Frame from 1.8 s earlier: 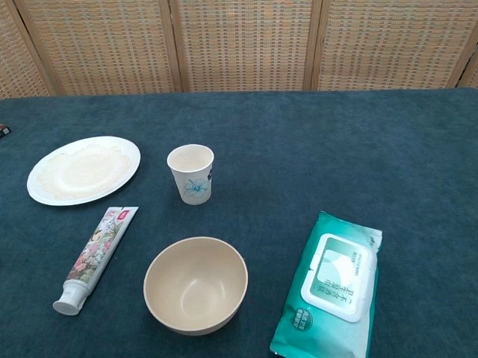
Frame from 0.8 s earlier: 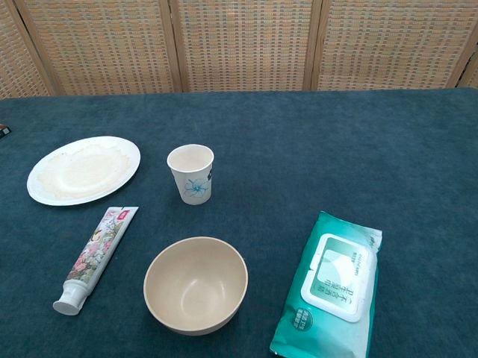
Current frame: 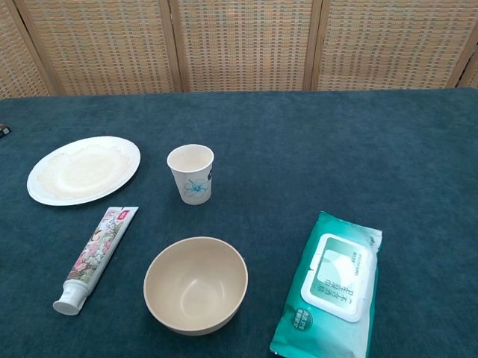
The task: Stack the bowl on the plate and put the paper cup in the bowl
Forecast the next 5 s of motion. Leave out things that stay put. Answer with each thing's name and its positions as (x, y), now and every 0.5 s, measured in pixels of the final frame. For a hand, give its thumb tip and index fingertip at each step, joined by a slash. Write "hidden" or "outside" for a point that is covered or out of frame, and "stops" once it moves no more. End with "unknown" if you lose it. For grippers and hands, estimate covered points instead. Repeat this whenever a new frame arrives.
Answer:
beige bowl: (196, 286) (196, 286) (196, 286) (196, 286) (196, 286) (196, 286) (200, 285) (200, 266) (192, 213) (145, 131) (82, 102)
five-fingered robot hand: outside (0, 208)/(40, 153) (59, 239)/(100, 181) (99, 262)/(134, 218) (135, 273)/(162, 239) (138, 284)/(164, 252) (153, 296)/(171, 270) (166, 290)/(167, 277) (164, 244)/(157, 236) (120, 163)/(114, 153) (63, 129)/(57, 119)

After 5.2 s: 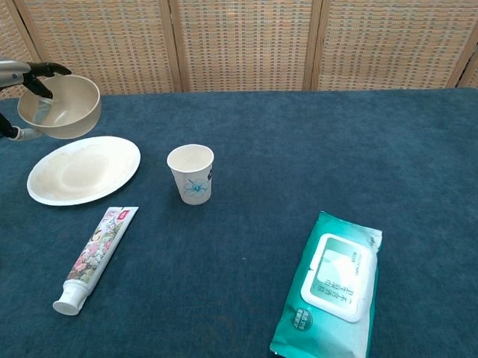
beige bowl: (60, 107) (58, 139) (73, 147) (72, 154) stops
white paper cup with blue flowers: (191, 174) (191, 174) (191, 174) (191, 174) (191, 174) (191, 174) (191, 174) (191, 174) (189, 175) (170, 133) (101, 67)
five-fingered robot hand: (43, 132)/(37, 122) (44, 161)/(40, 153) (61, 168)/(58, 160) (62, 168)/(66, 154) (63, 139)/(80, 106) (95, 137)/(120, 106) (137, 162)/(158, 140) (165, 179)/(180, 163) (180, 186)/(181, 177) (166, 153)/(164, 143) (94, 86)/(93, 75)

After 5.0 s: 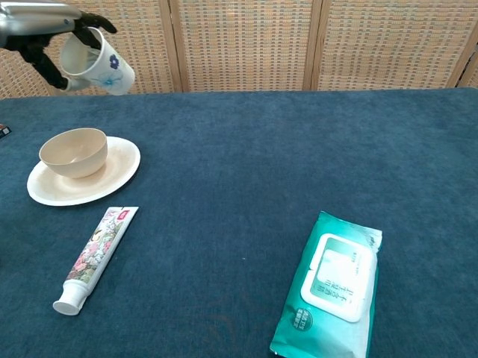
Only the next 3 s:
white paper cup with blue flowers: (96, 63) (44, 98) (40, 121) (56, 134) (69, 144) stops
five-fingered robot hand: (90, 82)/(88, 71) (37, 112)/(35, 101) (34, 136)/(34, 124) (52, 149)/(52, 139) (62, 151)/(69, 141) (56, 118)/(75, 95) outside

